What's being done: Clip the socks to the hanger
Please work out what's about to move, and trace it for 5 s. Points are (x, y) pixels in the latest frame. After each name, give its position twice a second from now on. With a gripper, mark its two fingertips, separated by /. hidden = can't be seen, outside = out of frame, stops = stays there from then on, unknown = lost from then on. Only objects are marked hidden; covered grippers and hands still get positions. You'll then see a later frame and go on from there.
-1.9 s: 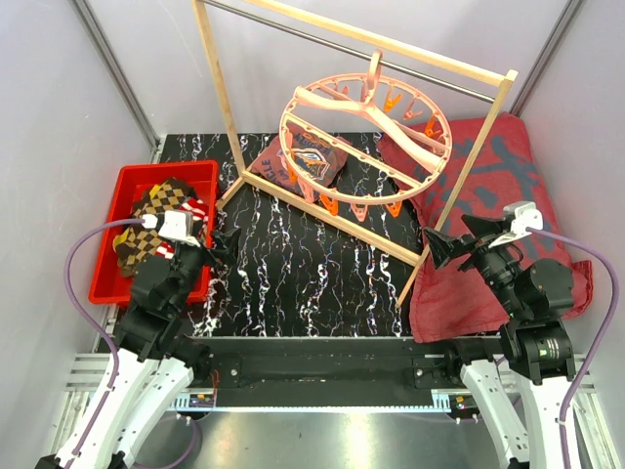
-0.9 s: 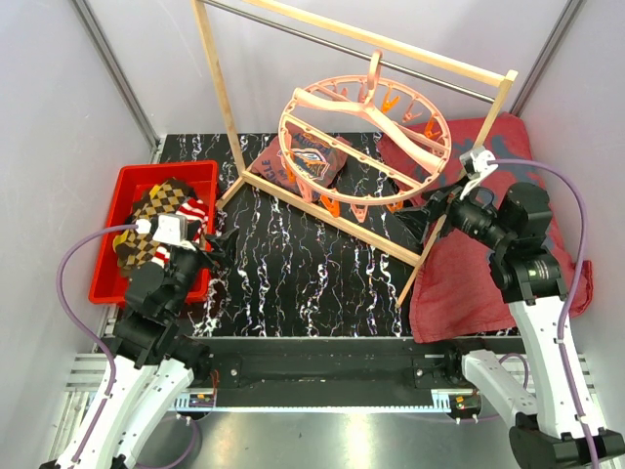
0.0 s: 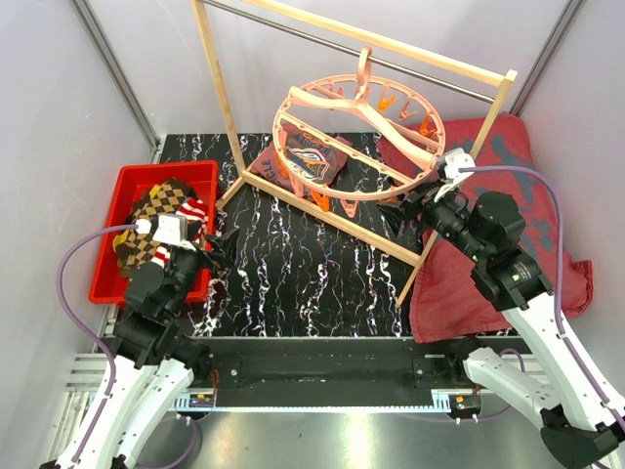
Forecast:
pink round clip hanger: (359, 137) (359, 132) (359, 134) (358, 136) (354, 132) (355, 132) (350, 131) (350, 130) (350, 131) (344, 130) (349, 129)
robot's right gripper: (377, 203)/(406, 186) (366, 207)/(397, 189) (367, 199)/(397, 186) (368, 200)/(399, 186) (367, 208)/(397, 190) (364, 206)/(392, 189) (365, 201)/(388, 187) (368, 198)/(385, 188) (372, 190)/(384, 185) (372, 192)/(382, 190) (372, 193)/(381, 192)

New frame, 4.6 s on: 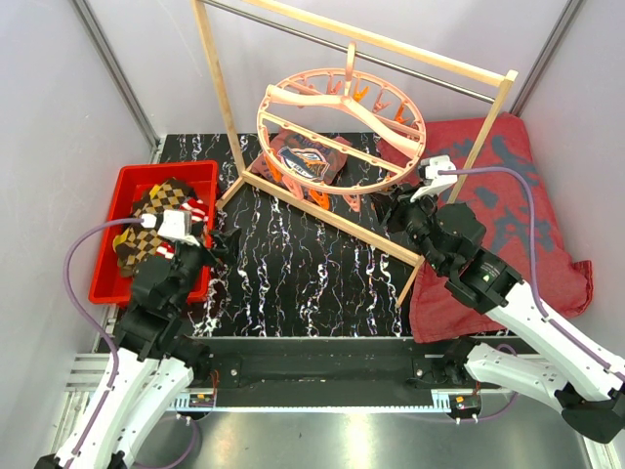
pink round clip hanger: (342, 130) (351, 128) (349, 129) (349, 128) (351, 127) (353, 127) (354, 128) (356, 131) (362, 133) stops
red and white striped sock: (182, 237) (182, 237) (182, 240) (183, 241) (183, 239) (181, 238) (187, 232) (271, 240) (332, 248) (352, 250) (356, 250)
robot's left gripper: (205, 222)/(240, 226) (181, 225)/(217, 218) (178, 210)/(198, 206) (185, 209)/(195, 208) (189, 214)/(189, 214) (171, 194)/(171, 194) (187, 191)/(187, 191) (282, 220)/(282, 220) (337, 235)/(337, 235) (357, 225)/(357, 225) (360, 226)/(360, 226)
robot's right gripper: (371, 192)/(381, 190) (372, 194)/(381, 192) (372, 196)/(381, 194) (372, 195)/(382, 193) (370, 198)/(379, 196) (367, 200)/(376, 197) (366, 201)/(375, 198) (363, 203)/(372, 199) (362, 205)/(370, 201) (358, 209)/(365, 204) (357, 210)/(364, 205)

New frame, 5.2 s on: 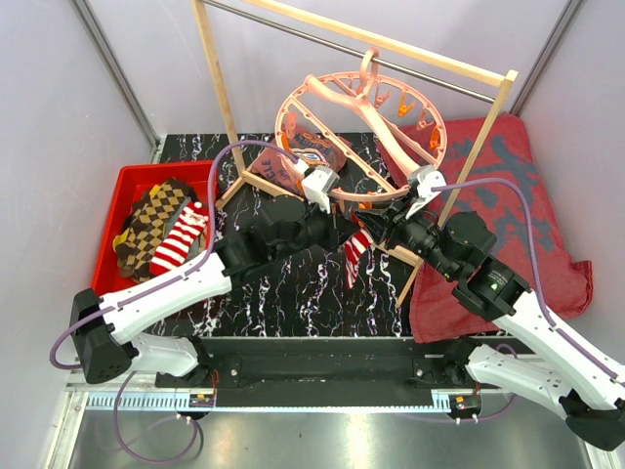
pink round clip hanger: (361, 135) (357, 134) (376, 132) (358, 131) (364, 130) (365, 130) (366, 131) (366, 133) (360, 134) (353, 135) (353, 133)
red and white striped sock: (356, 250) (352, 248) (352, 248) (366, 246) (372, 234) (373, 234) (373, 235) (372, 237) (376, 248) (387, 233) (379, 239)
robot's left gripper: (360, 226)/(360, 226) (358, 220)/(358, 220) (360, 219)/(360, 219) (343, 227)/(361, 237) (327, 215)/(352, 240) (337, 201)/(358, 223) (345, 200)/(359, 216) (352, 206)/(355, 209) (358, 212)/(361, 216) (360, 210)/(364, 214) (359, 207)/(368, 217)
robot's right gripper: (357, 210)/(364, 205) (356, 211)/(364, 205) (350, 217)/(370, 204) (359, 213)/(381, 201) (362, 212)/(385, 201) (368, 215)/(391, 203) (362, 221)/(384, 204) (351, 230)/(370, 211) (348, 222)/(367, 209) (354, 206)/(368, 201) (359, 198)/(361, 198)

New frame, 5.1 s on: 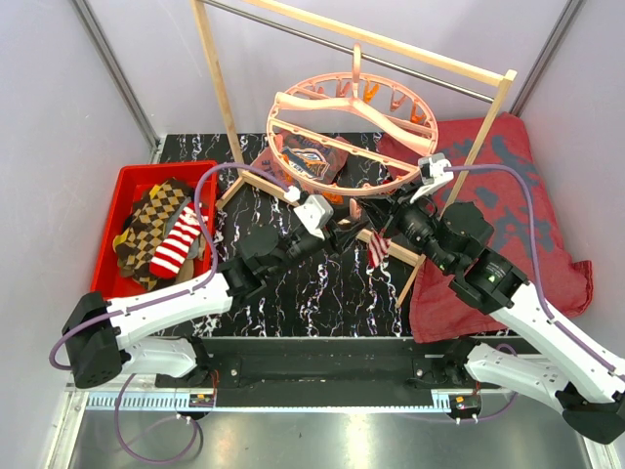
red and white striped sock: (378, 240) (387, 236) (383, 234) (388, 238) (387, 229) (381, 245) (389, 233) (388, 238) stops
robot's left gripper: (359, 208)/(368, 219) (359, 205)/(364, 210) (359, 207)/(362, 211) (358, 209)/(362, 213) (360, 211)/(363, 214) (337, 210)/(362, 233) (246, 224)/(278, 231) (189, 219)/(208, 216) (189, 217)/(200, 216) (195, 218)/(195, 218) (174, 194)/(174, 194)
robot's right gripper: (359, 198)/(360, 197) (359, 197)/(360, 197) (357, 200)/(374, 194) (343, 204)/(364, 197) (350, 202)/(356, 200) (356, 200)/(358, 199) (359, 202)/(361, 201) (364, 201)/(365, 200) stops

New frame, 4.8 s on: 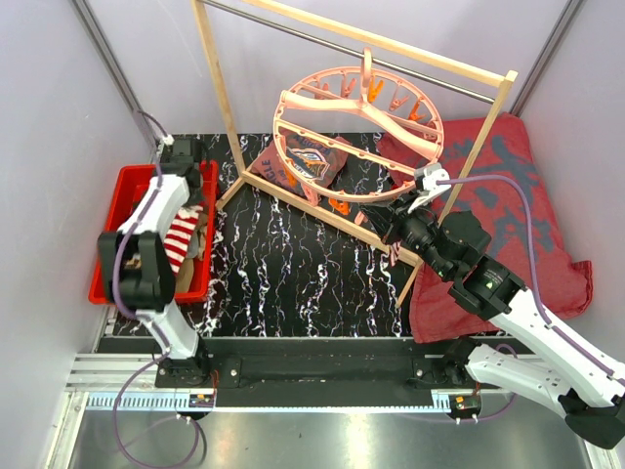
red and white striped sock: (180, 237) (176, 234) (230, 210) (311, 237) (335, 241) (344, 243) (345, 242) (347, 241) (366, 239) (371, 236) (370, 236)
robot's left gripper: (185, 204)/(185, 204) (177, 197)/(177, 197) (228, 195)/(228, 195) (308, 225)/(308, 225) (340, 232)/(340, 232) (339, 229)/(339, 229) (343, 228)/(343, 228) (346, 227)/(346, 227) (341, 223)/(354, 232) (335, 203)/(359, 224) (334, 195)/(356, 219)
robot's right gripper: (364, 203)/(366, 203) (365, 203)/(366, 203) (364, 203)/(366, 203) (365, 203)/(366, 202) (366, 202)/(367, 202) (368, 202)/(370, 201) (365, 203)/(366, 202) (357, 205)/(372, 200) (359, 204)/(378, 198) (362, 203)/(382, 196) (365, 201)/(386, 194)

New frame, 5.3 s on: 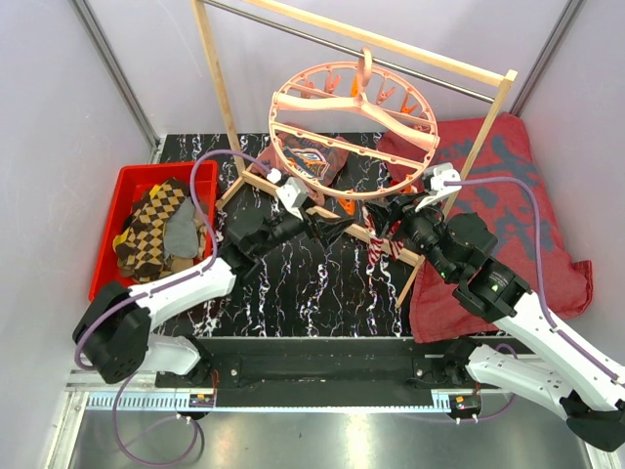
red and white striped sock: (396, 233) (392, 236) (391, 232) (394, 229) (396, 226) (398, 223) (401, 218) (403, 215) stops
red and white striped sock: (374, 236) (376, 237) (373, 240) (377, 238) (382, 235) (385, 234) (390, 230) (392, 228) stops
robot's left gripper: (337, 194)/(355, 218) (351, 199)/(360, 218) (355, 203)/(358, 209) (355, 207)/(357, 211) (356, 208)/(359, 211) (360, 210)/(363, 214) (361, 211)/(364, 215) (342, 229)/(355, 247) (352, 223)/(366, 244) (353, 211)/(366, 226) (363, 211)/(366, 215)
robot's right gripper: (366, 201)/(387, 194) (366, 201)/(387, 194) (366, 201)/(387, 194) (375, 208)/(396, 200) (361, 216)/(375, 208) (356, 206)/(369, 200) (363, 195)/(365, 195) stops

